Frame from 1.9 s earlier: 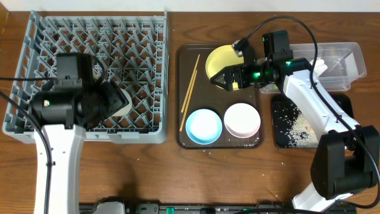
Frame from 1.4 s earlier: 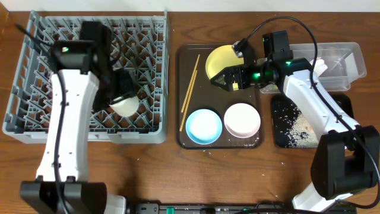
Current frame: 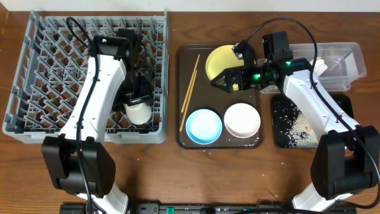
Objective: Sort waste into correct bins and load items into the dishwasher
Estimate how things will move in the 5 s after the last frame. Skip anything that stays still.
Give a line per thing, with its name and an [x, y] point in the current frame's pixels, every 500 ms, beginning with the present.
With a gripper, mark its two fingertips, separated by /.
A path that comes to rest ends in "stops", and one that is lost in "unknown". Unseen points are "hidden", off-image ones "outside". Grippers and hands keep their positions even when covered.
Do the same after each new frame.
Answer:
white cup: [137, 111] [140, 117] [145, 119] [148, 120] [148, 120] [148, 120] [148, 120] [148, 120] hidden hidden hidden
light blue bowl: [204, 127] [204, 127] [204, 127] [204, 127] [204, 127] [204, 127] [204, 127] [204, 127] [204, 127] [204, 127] [200, 115]
robot's left gripper: [126, 110]/[147, 105] [129, 115]/[149, 110] [126, 116]/[152, 109] [127, 105]/[155, 99] [153, 103]/[182, 102] [174, 102]/[200, 105] [178, 106]/[202, 111] [180, 111]/[198, 115] [185, 115]/[201, 121] [188, 116]/[200, 120] [188, 121]/[196, 124]
robot's right gripper: [212, 82]/[229, 79] [212, 83]/[229, 79] [212, 83]/[229, 79] [213, 79]/[230, 75] [239, 66]/[266, 62] [248, 72]/[275, 71] [245, 75]/[268, 74] stops

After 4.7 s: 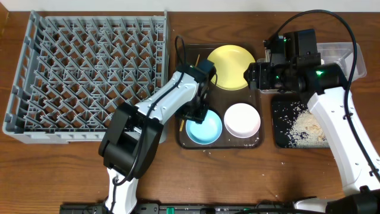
light blue bowl: [204, 127] [197, 107] [190, 88] hidden [145, 12] [136, 9] [137, 12] [141, 13] [151, 27] [148, 33] [147, 38]
robot's left gripper: [187, 120]/[198, 123] [189, 124]/[193, 125] [185, 113]/[186, 113] [158, 57]/[159, 58] [132, 11]/[133, 11] [122, 8]/[123, 8] [129, 15]/[130, 15] [129, 19]/[130, 19] [136, 23]/[145, 26] [134, 20]/[145, 22] [141, 22]/[155, 24]

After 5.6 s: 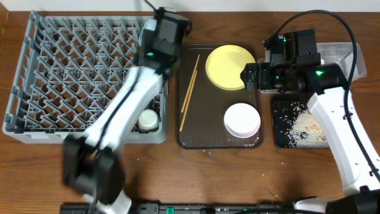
pale pink bowl: [242, 120] [242, 120] [242, 120] [242, 120] [242, 120] [239, 119] [227, 99] [163, 50] [139, 45] [133, 51] [131, 61]
robot's left gripper: [149, 37]/[164, 39] [173, 90]/[190, 88] [202, 102]/[220, 101] [216, 110]/[233, 111] [221, 116]/[231, 117] [224, 119]/[225, 119] [208, 94]/[209, 94] [131, 51]/[133, 51] [131, 47]/[131, 47] [124, 54]/[124, 54] [123, 62]/[123, 62]
robot's right gripper: [242, 75]/[270, 75] [242, 75]/[270, 75] [243, 69]/[271, 70] [313, 57]/[346, 67] [311, 59]/[343, 69] stops

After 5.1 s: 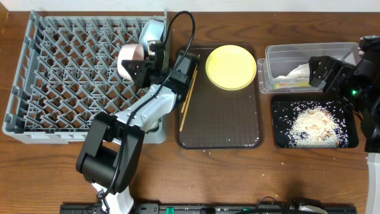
pale pink bowl: [131, 62] [138, 64] [144, 68] [146, 75] [149, 76] stops
yellow plate: [231, 67] [231, 67] [231, 67] [231, 67] [231, 67] [231, 67] [231, 67] [231, 67] [231, 67] [232, 69] [237, 74]
robot's left gripper: [123, 63]/[123, 63] [126, 66]/[127, 66] [138, 68]/[145, 69] [143, 69]/[155, 72] [154, 67]/[172, 71] [192, 68]/[208, 67] [202, 79]/[216, 74] [203, 85]/[216, 79] [208, 84]/[219, 79] [213, 83]/[216, 81] [210, 82]/[211, 82]

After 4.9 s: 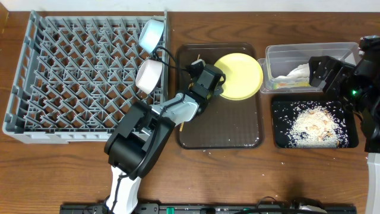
yellow plate: [237, 76] [235, 65] [198, 41] [126, 20] [111, 21] [115, 29] [118, 32] stops
robot's left gripper: [212, 82]/[213, 82] [206, 67]/[207, 67] [170, 37]/[171, 37] [92, 14]/[93, 15] [98, 15]/[99, 16] [104, 26]/[106, 27] [98, 28]/[116, 35] [90, 30]/[116, 30] [154, 49]/[177, 54] [181, 60]/[200, 66] [186, 74]/[205, 80]

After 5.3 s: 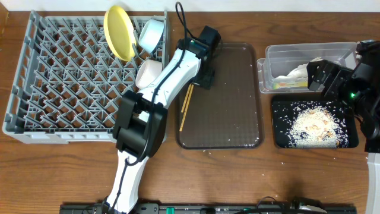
wooden chopstick: [189, 100] [189, 100] [189, 100] [189, 100] [191, 102] [194, 104] [193, 96] [146, 83] [128, 83] [130, 87] [131, 90]
robot's left gripper: [188, 77]/[205, 83] [192, 82]/[208, 89] [192, 87]/[207, 94] [191, 86]/[207, 91] [194, 88]/[206, 92] [199, 92]/[201, 92] [200, 86]/[201, 86] [143, 57]/[144, 57] [114, 60]/[116, 60] [111, 63]/[124, 65] [159, 52]/[173, 56]

